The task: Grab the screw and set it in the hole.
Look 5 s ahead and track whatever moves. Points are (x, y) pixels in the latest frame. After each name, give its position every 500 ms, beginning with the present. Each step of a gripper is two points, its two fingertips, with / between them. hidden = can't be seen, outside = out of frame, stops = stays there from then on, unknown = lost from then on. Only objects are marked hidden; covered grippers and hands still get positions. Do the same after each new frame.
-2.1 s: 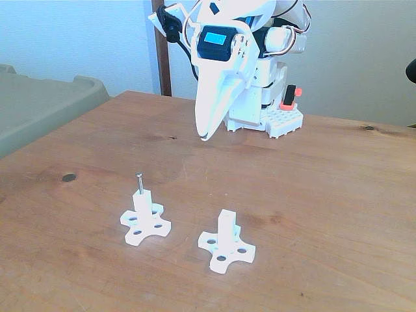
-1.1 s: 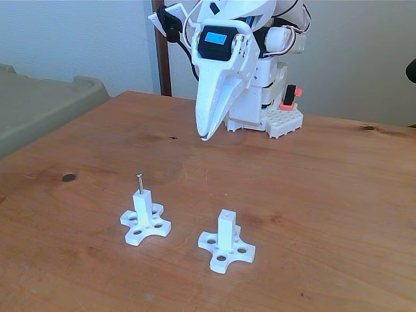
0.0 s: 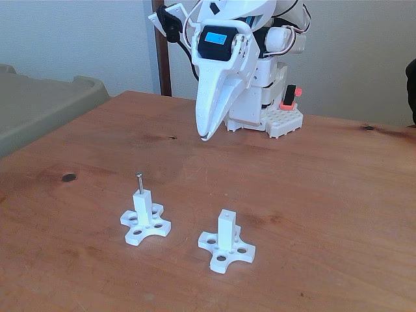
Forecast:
gripper: (207, 136)/(207, 136) (208, 137)/(208, 137) (208, 137)/(208, 137) (208, 137)/(208, 137) (210, 131)/(210, 131) (206, 114)/(206, 114) (201, 94)/(201, 94) (191, 90)/(191, 90) (180, 97)/(180, 97) (165, 105)/(165, 105) (152, 112)/(152, 112)

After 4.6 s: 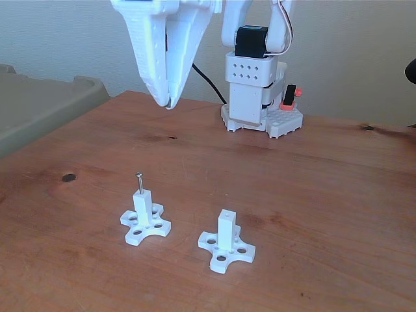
gripper: (164, 107)/(164, 107) (148, 118)/(148, 118) (145, 137)/(144, 137) (146, 144)/(138, 147) (150, 153)/(139, 157) (148, 161)/(136, 166) (143, 160)/(129, 166) (150, 167)/(136, 174) (150, 173)/(135, 180) (149, 175)/(134, 183) (147, 176)/(132, 184)

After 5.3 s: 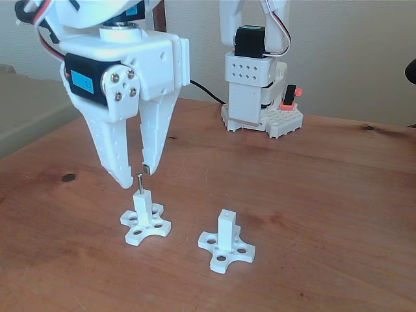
silver screw: (140, 183) (140, 183) (140, 183) (140, 183) (140, 183) (140, 183) (140, 183) (138, 183) (136, 183) (134, 183) (151, 183)
gripper: (145, 178)/(130, 186) (144, 178)/(129, 186) (146, 182)/(131, 190) (142, 180)/(127, 188) (142, 180)/(127, 188) (144, 183)/(131, 191) (145, 183)/(135, 189) (146, 183)/(138, 188) (142, 185)/(140, 186) (138, 185)/(136, 186) (150, 182)/(149, 182)

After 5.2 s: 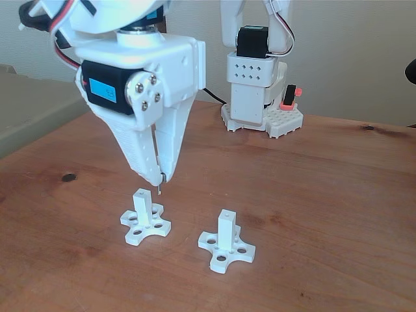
silver screw: (160, 183) (188, 185) (222, 190) (226, 195) (228, 197) (229, 198) (229, 199) stops
gripper: (161, 184)/(160, 185) (188, 179)/(187, 180) (227, 189)/(226, 190) (230, 195)/(229, 196) (233, 196)/(233, 197) (234, 198)/(233, 199) (234, 198)/(233, 199) (233, 200)/(233, 201) (233, 200)/(233, 201) (234, 200)/(233, 201) (233, 204)/(233, 205)

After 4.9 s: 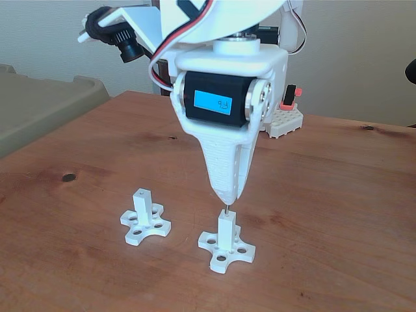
gripper: (233, 202)/(232, 203) (234, 204)/(233, 206) (234, 204)/(233, 206) (234, 206)/(233, 208) (234, 206)/(233, 208) (234, 207)/(231, 212) (234, 208)/(226, 220) (237, 197)/(217, 225) (229, 171)/(197, 202) (224, 132)/(201, 143) (236, 109)/(236, 109)

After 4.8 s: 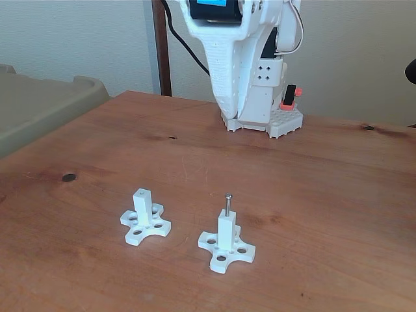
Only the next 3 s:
gripper: (232, 118)/(232, 118) (236, 101)/(236, 101) (228, 117)/(228, 117) (224, 125)/(224, 125) (222, 135)/(222, 135) stops

